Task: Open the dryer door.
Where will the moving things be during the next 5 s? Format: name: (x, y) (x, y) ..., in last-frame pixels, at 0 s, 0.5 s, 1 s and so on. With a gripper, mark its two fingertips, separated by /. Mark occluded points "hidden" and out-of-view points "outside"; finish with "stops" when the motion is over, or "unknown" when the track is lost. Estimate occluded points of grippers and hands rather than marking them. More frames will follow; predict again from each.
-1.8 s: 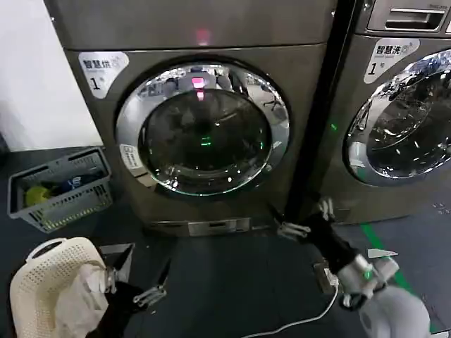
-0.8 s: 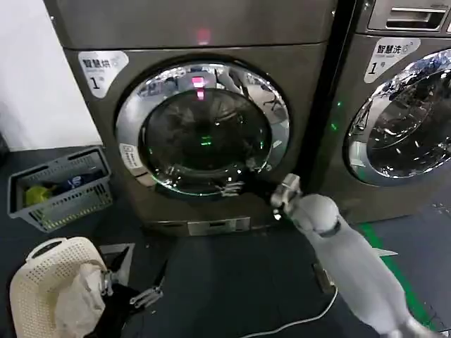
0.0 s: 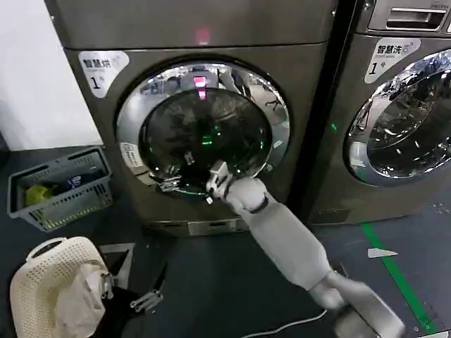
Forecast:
round chrome-rimmed dryer door: (203, 130) (203, 130) (202, 132) (202, 141) (202, 150) (208, 163) (216, 176) (228, 186) (241, 193) (254, 199) (288, 206)
left gripper: (129, 250)/(167, 262) (133, 252)/(171, 265) (131, 254)/(169, 266) (101, 235)/(139, 245) (70, 216)/(110, 224) (76, 198)/(113, 205) (96, 181)/(129, 190) (139, 170)/(162, 192) (172, 182)/(192, 209) (204, 193)/(222, 225) (242, 201)/(260, 234)
right gripper: (147, 175)/(171, 148) (124, 173)/(147, 143) (111, 177)/(138, 142) (117, 202)/(140, 162) (123, 226)/(143, 182) (148, 258)/(158, 206) (181, 286)/(180, 228) (215, 289)/(208, 233) outside outside outside

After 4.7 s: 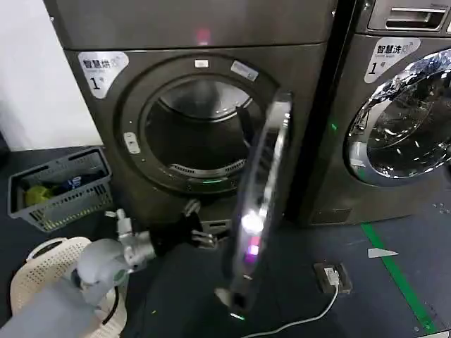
round chrome-rimmed dryer door: (259, 202) (307, 208) (348, 205) (373, 185) (378, 165) (377, 158) (376, 155) stops
left gripper: (217, 198)/(234, 232) (258, 202)/(278, 236) (297, 198)/(316, 231) (332, 187)/(353, 220) (354, 177)/(377, 207) (360, 170)/(382, 200) (352, 163)/(375, 192) (331, 156)/(355, 186) (278, 168)/(297, 204) (202, 206)/(214, 242) (140, 234)/(145, 271)

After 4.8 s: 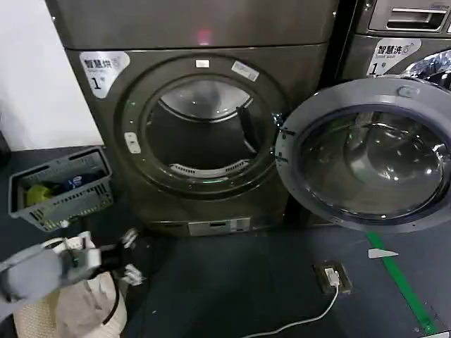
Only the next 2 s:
left gripper: (156, 229)/(163, 265) (116, 242)/(117, 280) (80, 253)/(74, 291) (67, 255)/(57, 292) (64, 256)/(52, 293)

